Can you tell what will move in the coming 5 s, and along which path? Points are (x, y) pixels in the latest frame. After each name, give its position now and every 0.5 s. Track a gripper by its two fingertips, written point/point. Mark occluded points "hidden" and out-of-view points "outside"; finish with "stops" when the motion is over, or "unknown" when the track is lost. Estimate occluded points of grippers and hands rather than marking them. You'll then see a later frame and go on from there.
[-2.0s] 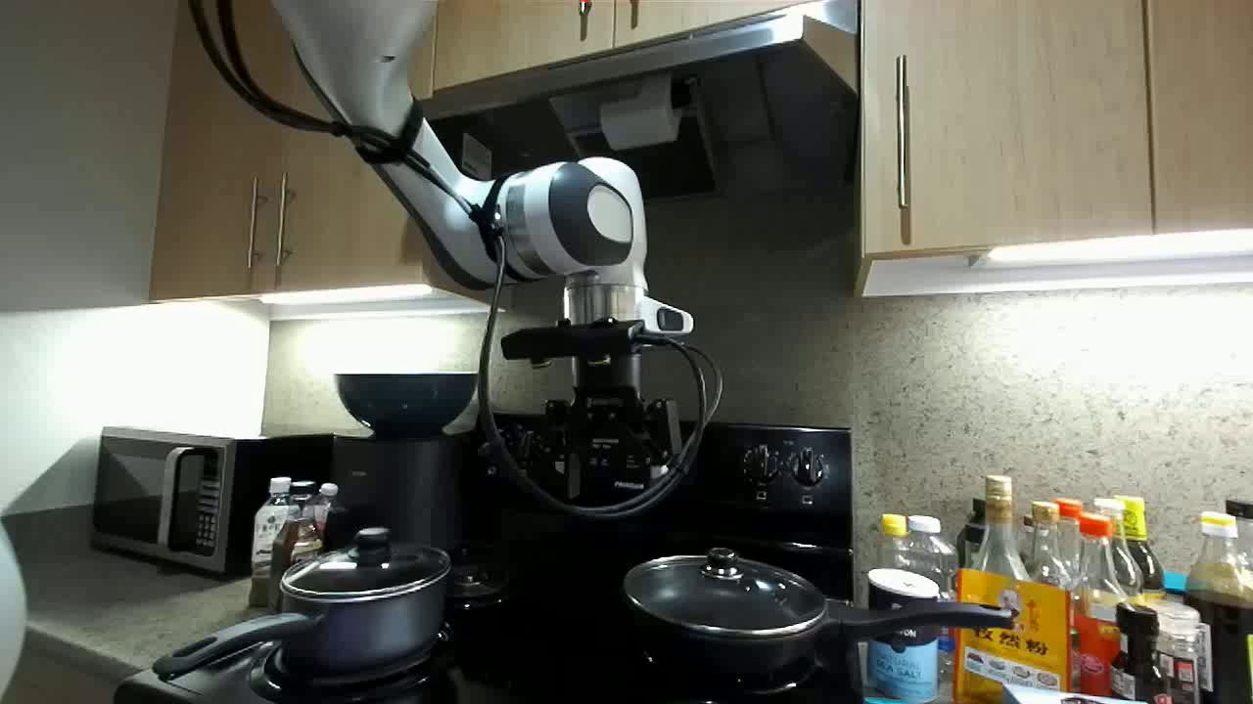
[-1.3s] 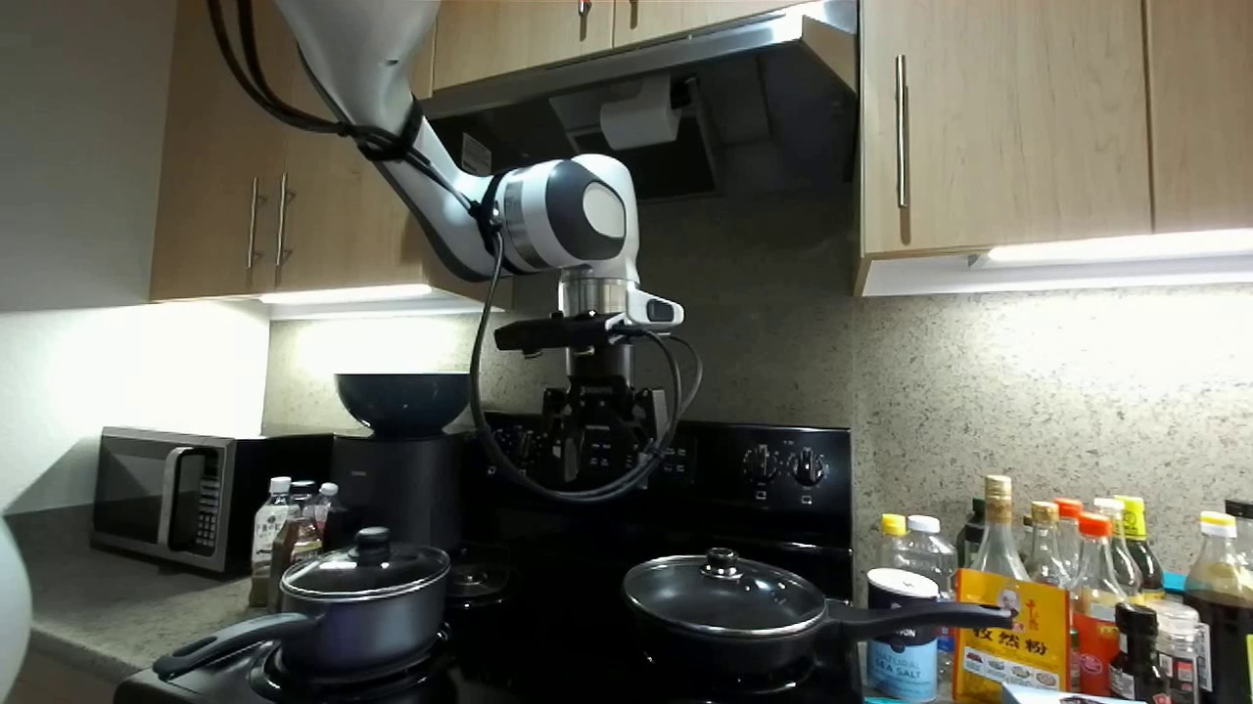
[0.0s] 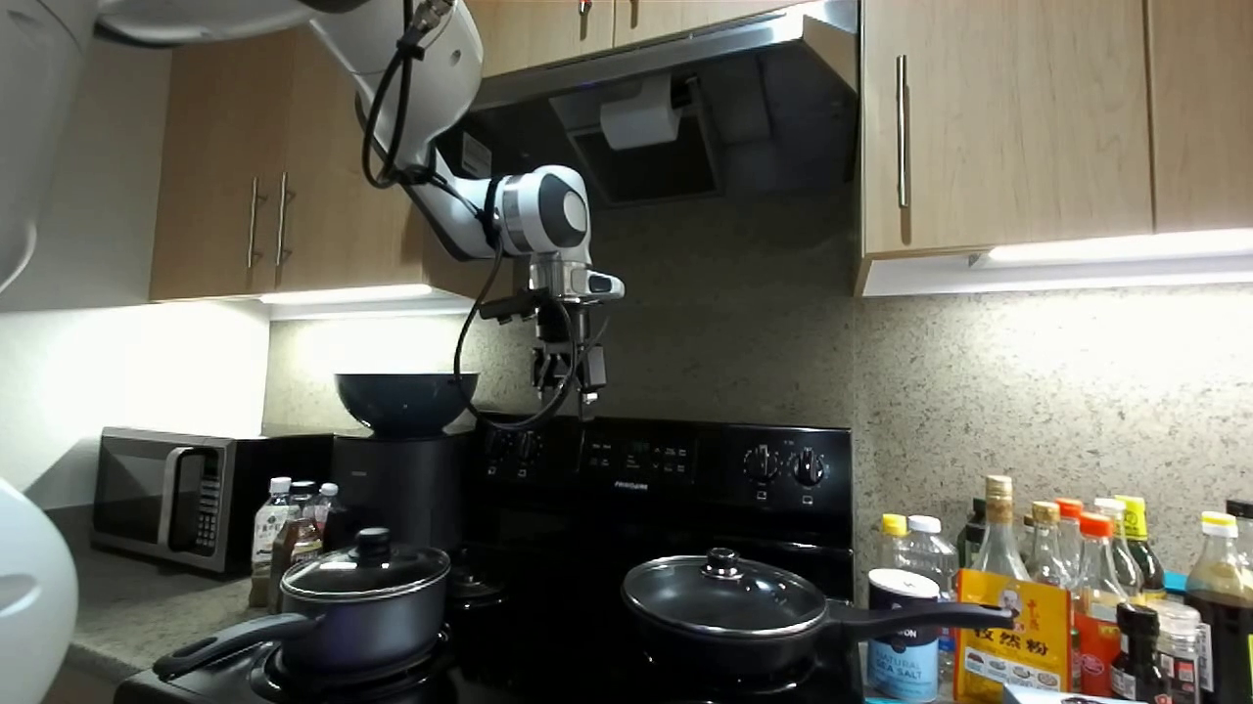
dark saucepan with long handle: (352, 618) (352, 618) (352, 618) (352, 618) (352, 618) (352, 618) (352, 618) (352, 618) (353, 618) (359, 612) (379, 600)
glass lid with black knob: (366, 567) (366, 567) (366, 567) (366, 567) (366, 567) (366, 567) (366, 567) (366, 567) (366, 567) (371, 562) (390, 554)
gripper: (586, 420)/(552, 417) (588, 418)/(553, 417) (564, 438)/(525, 439) (538, 450)/(497, 453) (470, 486)/(421, 486) (395, 519)/(335, 522) (349, 558)/(273, 561) (324, 616)/(239, 619) (319, 649)/(249, 651) (312, 655)/(281, 655) (325, 628)/(325, 628)

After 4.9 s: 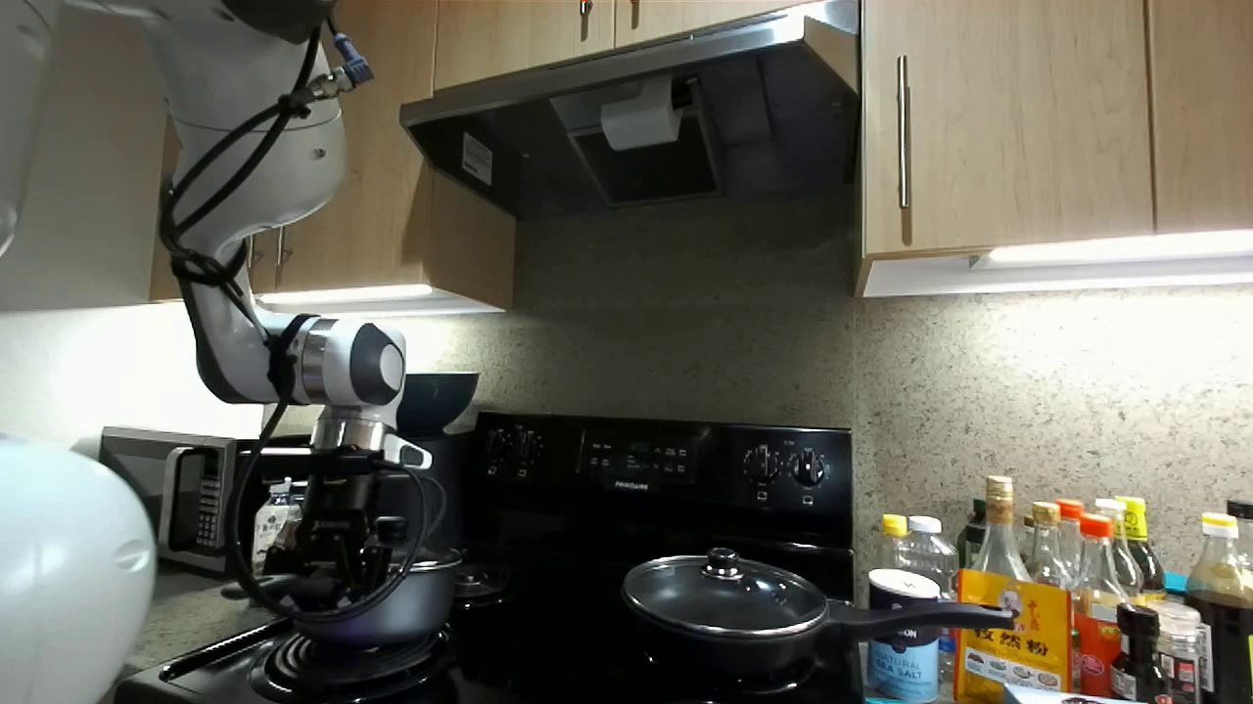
dark saucepan with long handle: (370, 598) (402, 606) (434, 613) (484, 634) (486, 643) (484, 645) (484, 643) (490, 641) (495, 641) (492, 649) (508, 652)
glass lid with black knob: (382, 551) (413, 560) (444, 568) (496, 591) (497, 598) (494, 602) (493, 600) (502, 598) (511, 598) (507, 607) (528, 612)
gripper: (316, 638)/(315, 638) (345, 617)/(344, 617) (394, 656)/(394, 656) outside outside outside outside (469, 681)/(411, 676) (459, 684)/(427, 681) (450, 694)/(418, 691) (436, 693)/(410, 686)

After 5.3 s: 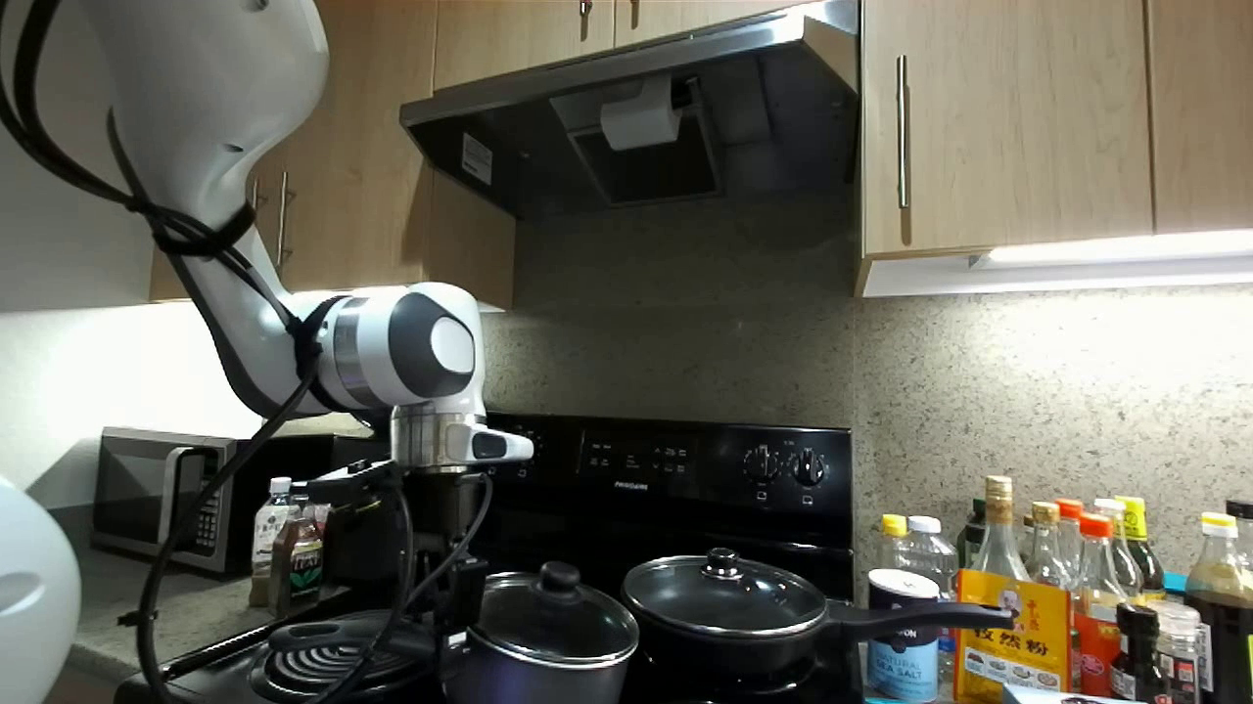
dark saucepan with long handle: (525, 653) (528, 650) (529, 646) (527, 651) (505, 670) (471, 675) stops
glass lid with black knob: (550, 614) (556, 611) (560, 609) (554, 616) (519, 629) (486, 632) stops
gripper: (451, 675)/(432, 665) (450, 679)/(432, 670) (469, 611)/(455, 603) (466, 607)/(452, 599) (505, 572)/(495, 569) (535, 563)/(535, 560) (518, 559)/(516, 551) (510, 546)/(499, 531) (513, 555)/(504, 537) (499, 584)/(496, 563) (485, 599)/(485, 586)

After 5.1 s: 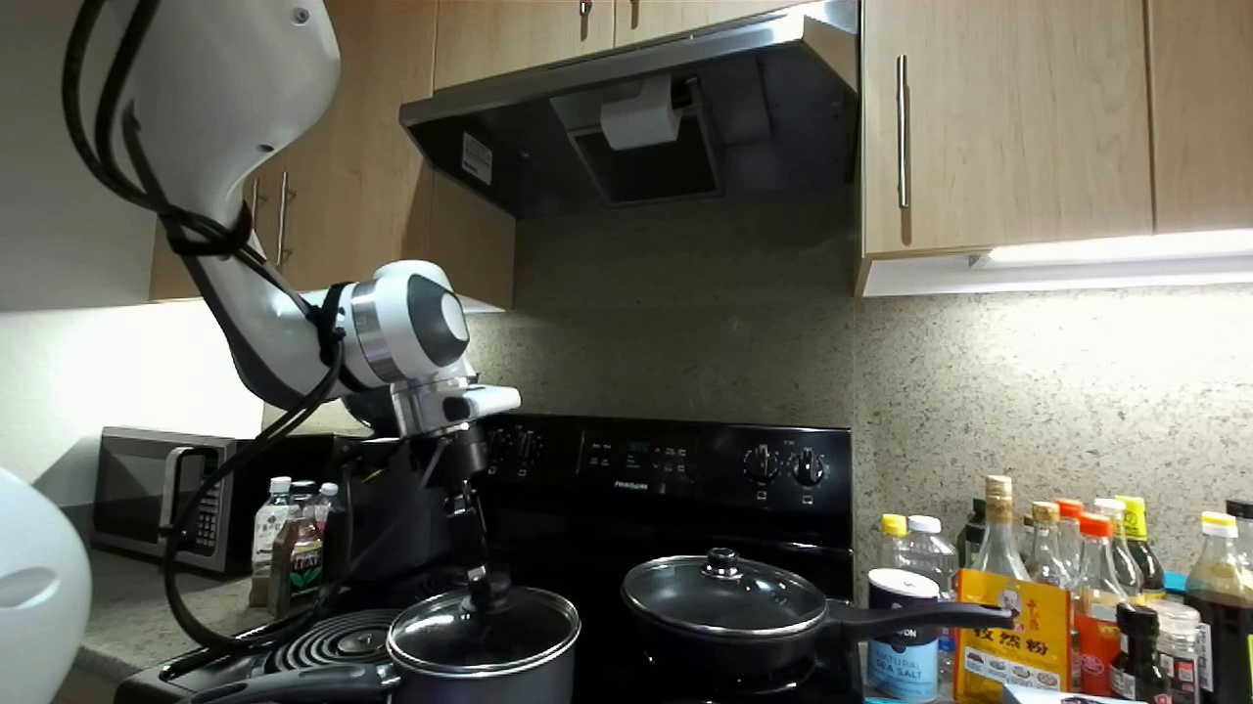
dark saucepan with long handle: (468, 671) (468, 671) (468, 671) (468, 671) (468, 671) (468, 671) (471, 671) (482, 673) (493, 675) stops
glass lid with black knob: (484, 628) (480, 618) (457, 582) (420, 578) (386, 580) (366, 594) (361, 616) (376, 630) (387, 639) (397, 648) (403, 650)
gripper: (485, 598)/(486, 586) (484, 595)/(485, 582) (462, 554)/(460, 544) (416, 555)/(409, 548) (406, 556)/(398, 549) (358, 567)/(346, 559) (377, 597)/(366, 588) (389, 606)/(379, 596) (393, 611)/(385, 600) (413, 625)/(403, 615) (427, 608)/(411, 592)

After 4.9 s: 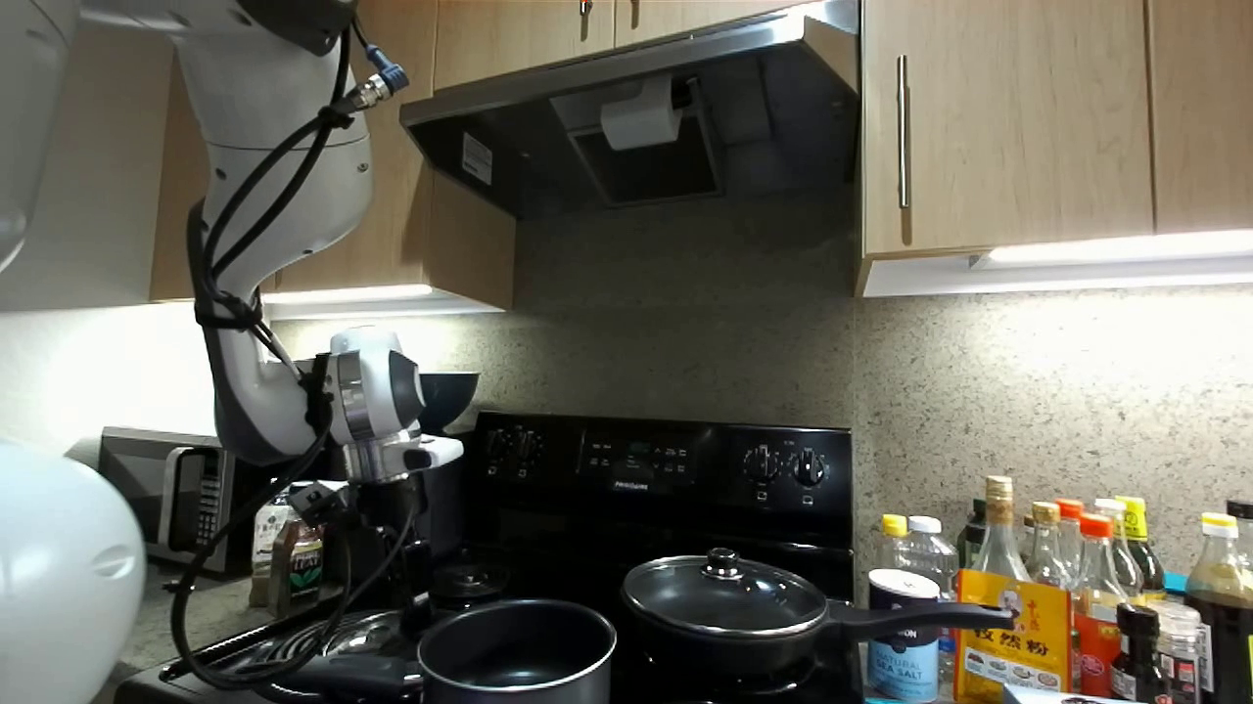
dark saucepan with long handle: (501, 677) (501, 677) (501, 677) (501, 677) (501, 677) (501, 677) (501, 677) (506, 672) (530, 668) (566, 676) (606, 686)
gripper: (423, 619)/(410, 606) (442, 555)/(428, 538) (452, 550)/(454, 531) (452, 557)/(458, 535) (466, 619)/(490, 588) (475, 663)/(513, 625) (473, 677)/(507, 640) outside/(510, 683) outside/(524, 702) (546, 690)/(551, 685) outside

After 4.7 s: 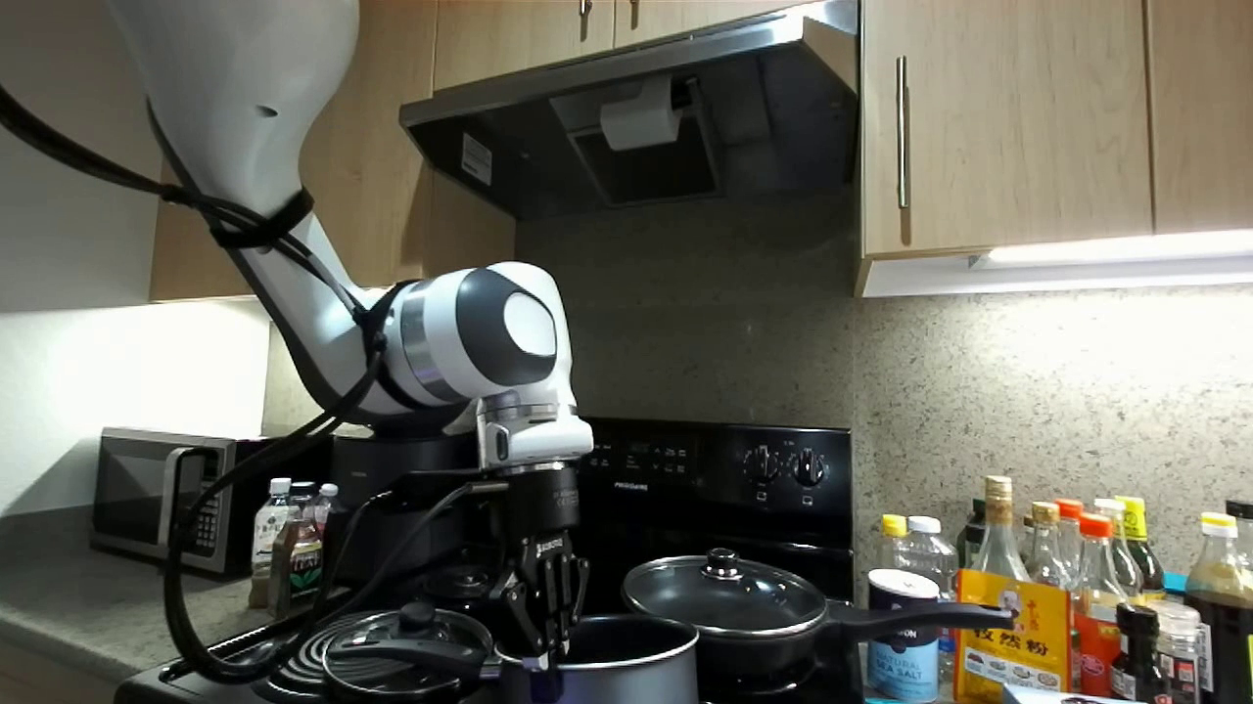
dark saucepan with long handle: (582, 682) (624, 689) (650, 690) (677, 690) (703, 690) stops
gripper: (550, 698)/(556, 693) outside outside outside outside outside outside (620, 690)/(672, 663) (557, 608)/(604, 581) (520, 593)/(561, 566) (494, 574)/(515, 551)

